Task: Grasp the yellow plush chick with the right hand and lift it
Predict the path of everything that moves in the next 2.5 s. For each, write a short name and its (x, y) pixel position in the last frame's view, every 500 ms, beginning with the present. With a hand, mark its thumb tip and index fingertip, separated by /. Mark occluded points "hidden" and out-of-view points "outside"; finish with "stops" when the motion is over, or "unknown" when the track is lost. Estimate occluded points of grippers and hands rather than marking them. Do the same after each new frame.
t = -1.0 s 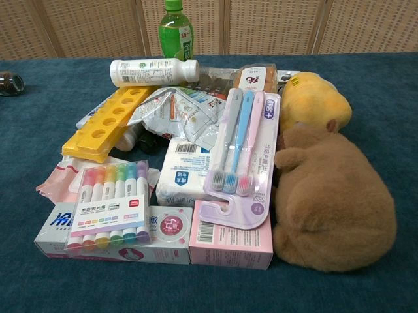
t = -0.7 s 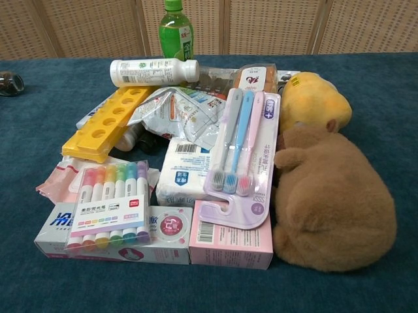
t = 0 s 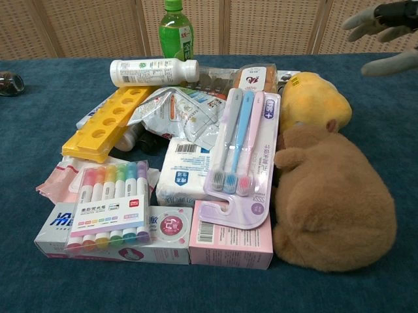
yellow plush chick: (315, 105) (315, 105) (314, 104) (327, 103) (365, 40) (389, 1)
five-fingered robot hand: (362, 70)/(343, 27) (310, 91)/(302, 55) (306, 109)/(301, 70) (321, 110)/(312, 73) (359, 47)/(345, 4) outside

